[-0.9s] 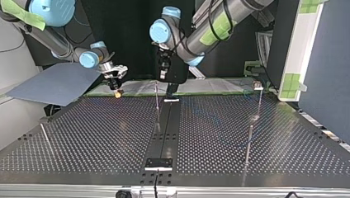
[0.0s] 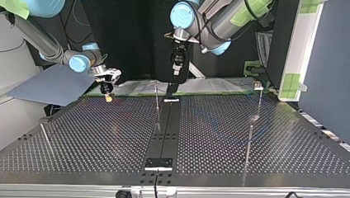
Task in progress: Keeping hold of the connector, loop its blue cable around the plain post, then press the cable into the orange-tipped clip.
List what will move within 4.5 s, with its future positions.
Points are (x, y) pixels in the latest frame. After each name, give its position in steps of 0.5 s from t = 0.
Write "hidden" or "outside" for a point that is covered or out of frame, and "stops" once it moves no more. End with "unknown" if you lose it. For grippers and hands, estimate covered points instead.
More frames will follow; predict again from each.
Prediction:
robot's left gripper: (175, 71) (188, 64) (192, 60) stops

